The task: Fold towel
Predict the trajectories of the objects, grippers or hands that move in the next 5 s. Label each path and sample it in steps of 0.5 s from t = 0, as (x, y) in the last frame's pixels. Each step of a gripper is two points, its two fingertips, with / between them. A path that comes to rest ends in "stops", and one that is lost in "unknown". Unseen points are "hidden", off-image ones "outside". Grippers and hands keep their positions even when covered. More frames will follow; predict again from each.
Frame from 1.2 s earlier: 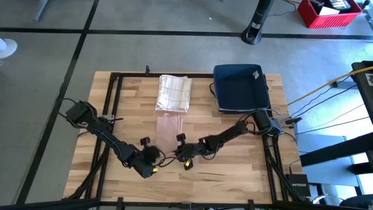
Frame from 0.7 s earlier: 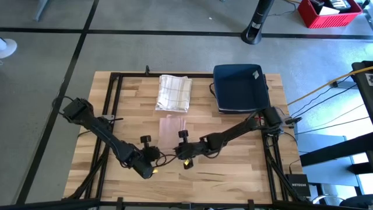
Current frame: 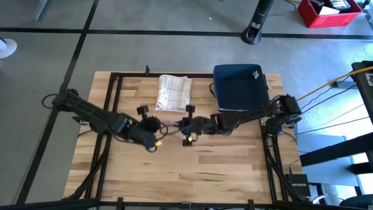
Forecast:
pink towel: (171, 126) (174, 111) (174, 97) (176, 94) (176, 90) stops
robot's left gripper: (160, 124)/(160, 124) (159, 99)/(159, 99) (164, 77)/(164, 77) (167, 73)/(167, 74) (167, 73)/(167, 73) (166, 69)/(168, 74) (165, 97)/(165, 101) (148, 102)/(149, 104) (148, 108)/(148, 110) (146, 115)/(146, 116) (145, 113)/(145, 114)
robot's right gripper: (174, 125)/(174, 125) (176, 99)/(176, 99) (182, 79)/(182, 79) (185, 76)/(185, 76) (185, 75)/(186, 74) (187, 76)/(190, 70) (194, 108)/(193, 104) (216, 111)/(216, 110) (230, 110)/(230, 109) (232, 113)/(232, 112) (231, 108)/(231, 107)

